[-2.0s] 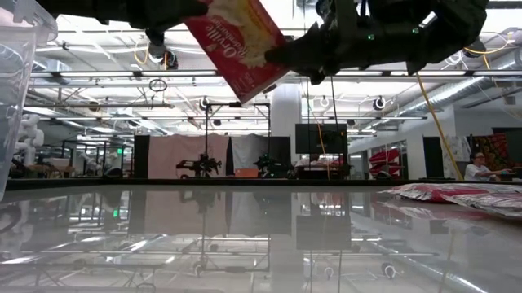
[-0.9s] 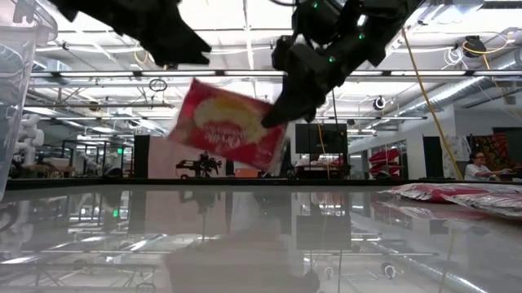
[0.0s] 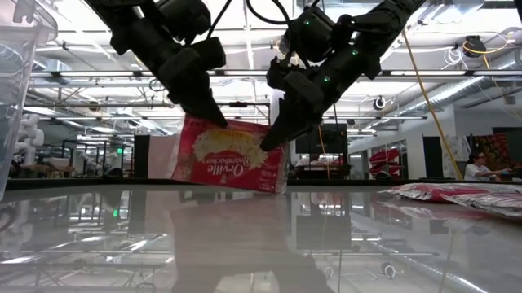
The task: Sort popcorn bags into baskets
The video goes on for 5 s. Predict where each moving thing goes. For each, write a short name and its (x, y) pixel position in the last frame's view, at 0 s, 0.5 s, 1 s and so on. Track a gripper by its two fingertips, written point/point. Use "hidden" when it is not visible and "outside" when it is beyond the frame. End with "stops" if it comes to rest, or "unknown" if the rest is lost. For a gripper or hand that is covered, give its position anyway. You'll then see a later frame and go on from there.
red popcorn bag: (231, 155) (226, 150) (194, 119) (133, 54) (85, 2) hidden hidden hidden hidden hidden hidden
robot's left gripper: (225, 128)/(224, 125) (222, 132)/(222, 131) (187, 112)/(186, 111) (106, 12)/(104, 9) outside outside outside outside outside (171, 27)/(171, 24) (241, 52)/(243, 51)
robot's right gripper: (264, 147)/(265, 147) (258, 140)/(258, 141) (256, 120)/(257, 121) (266, 125)/(266, 129) (281, 146)/(281, 149) (289, 155)/(289, 158) (287, 153)/(287, 156) (290, 153)/(289, 157) (365, 146)/(360, 151) (472, 158)/(445, 160) (470, 197)/(442, 192)

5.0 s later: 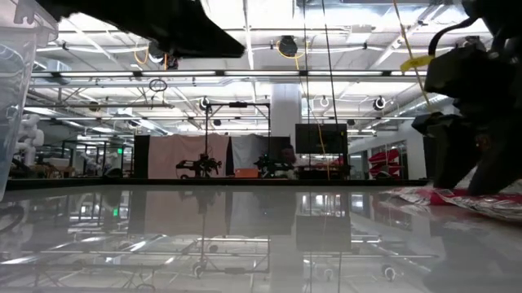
red popcorn bag: (452, 195) (430, 191) (426, 190) (421, 190) (410, 190) (398, 190) (386, 192) (383, 193) (383, 193) (371, 183) (355, 172)
robot's left gripper: (241, 52)/(243, 51) (274, 85)/(275, 84) (272, 98)/(275, 96) (265, 117)/(269, 116) (262, 124)/(265, 123) (262, 124)/(265, 123) (272, 102)/(276, 99) (268, 116)/(270, 112) (307, 149)/(311, 146) (293, 179)/(298, 179) (275, 156)/(280, 157)
robot's right gripper: (470, 197)/(442, 192) (414, 180)/(412, 180) (363, 155)/(363, 155) (436, 160)/(432, 163) (471, 182)/(470, 185) (461, 192)/(460, 193) (407, 157)/(407, 157) (475, 165)/(458, 166) (493, 201)/(445, 183) (458, 199)/(429, 186) (420, 183)/(418, 183)

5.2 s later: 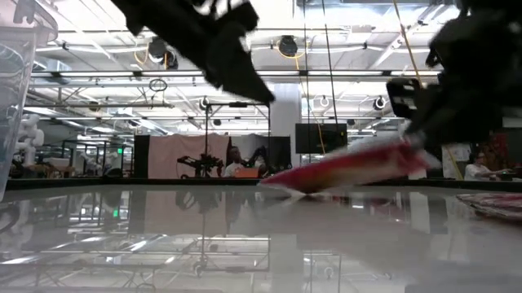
red popcorn bag: (349, 167) (321, 140) (318, 137) (308, 134) (279, 134) (256, 141) (256, 146) (256, 151) (259, 158) (258, 157) (247, 150)
robot's left gripper: (269, 106)/(273, 104) (276, 94)/(275, 92) (296, 113)/(301, 116) (285, 144)/(286, 145) (247, 127)/(247, 127) (227, 140)/(227, 140) (227, 140)/(227, 140) (199, 141)/(199, 142) (224, 135)/(225, 137) (228, 149)/(225, 150) (218, 146)/(217, 146)
robot's right gripper: (398, 147)/(398, 147) (349, 107)/(349, 107) (339, 102)/(339, 102) (337, 98)/(337, 98) (313, 81)/(317, 87) (273, 107)/(279, 105) (269, 124)/(270, 123) (277, 135)/(277, 135) (284, 146)/(284, 146) (282, 143)/(282, 143) (280, 137)/(282, 136)

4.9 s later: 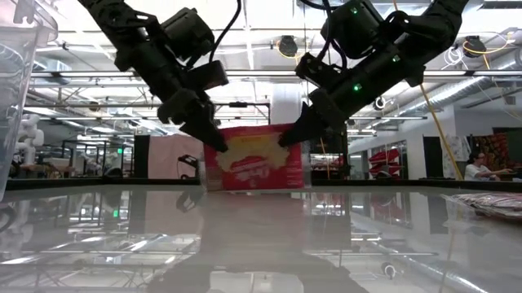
red popcorn bag: (256, 158) (187, 81) (124, 2) hidden hidden hidden hidden hidden hidden hidden hidden
red popcorn bag: (499, 204) (499, 204) (499, 204) (499, 204) (499, 204) (499, 204) (499, 204) (499, 204) (499, 204) (501, 210) (475, 187)
robot's left gripper: (225, 149)/(225, 149) (161, 93)/(160, 92) outside outside outside outside outside (103, 1)/outside (174, 39)/(170, 34) (209, 62)/(206, 58) (220, 54)/(220, 47)
robot's right gripper: (281, 142)/(282, 142) (289, 111)/(293, 112) (317, 108)/(316, 111) (336, 100)/(331, 104) (341, 96)/(336, 101) (347, 102)/(341, 106) (420, 98)/(403, 117) outside outside/(510, 153) (506, 207)/(470, 217) (465, 230)/(463, 230)

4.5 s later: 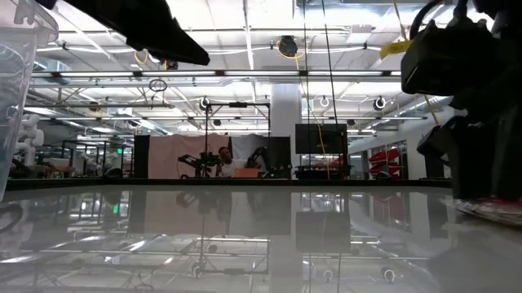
red popcorn bag: (501, 210) (475, 187) (449, 165) (407, 138) (319, 103) (313, 82) (311, 38) (317, 22) (321, 28) (297, 48) (258, 70)
robot's left gripper: (209, 62)/(206, 58) (220, 54)/(220, 47) (225, 9)/outside (246, 19)/(246, 6) (255, 28)/(257, 9) (251, 49)/(254, 32) (252, 42)/(257, 28) (280, 31)/(290, 10) (294, 25)/(298, 18) (276, 39)/(276, 38) (230, 61)/(230, 61)
robot's right gripper: (506, 207)/(470, 217) (465, 230)/(463, 230) (378, 134)/(378, 134) (328, 88)/(328, 88) (315, 18)/(315, 18) (307, 14)/(307, 14) outside outside outside outside outside

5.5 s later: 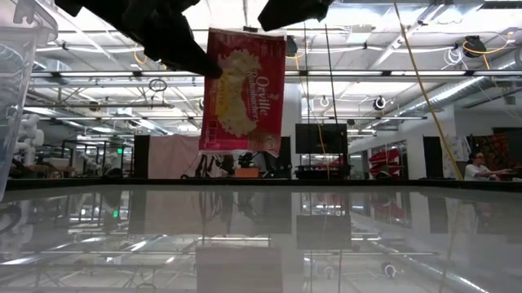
red popcorn bag: (243, 92) (242, 116) (242, 121) (248, 127) (260, 130) (273, 108) (273, 117) (267, 130) (263, 136) (258, 133) (254, 129)
robot's left gripper: (221, 73)/(221, 73) (223, 95)/(223, 95) (225, 100)/(224, 100) (224, 101)/(225, 100) (216, 104)/(220, 104) (232, 78)/(236, 76) (237, 82)/(238, 78) (234, 87)/(234, 83) (222, 104)/(221, 100) (218, 121)/(219, 119) (226, 130)/(224, 129)
robot's right gripper: (262, 22)/(266, 28) (247, 58)/(249, 62) (246, 87)/(246, 88) (253, 94)/(253, 94) (264, 99)/(265, 99) (298, 85)/(298, 85) (296, 95)/(296, 96) (288, 106)/(288, 107) (286, 120)/(286, 120) (285, 119)/(285, 119) (278, 111)/(278, 111)

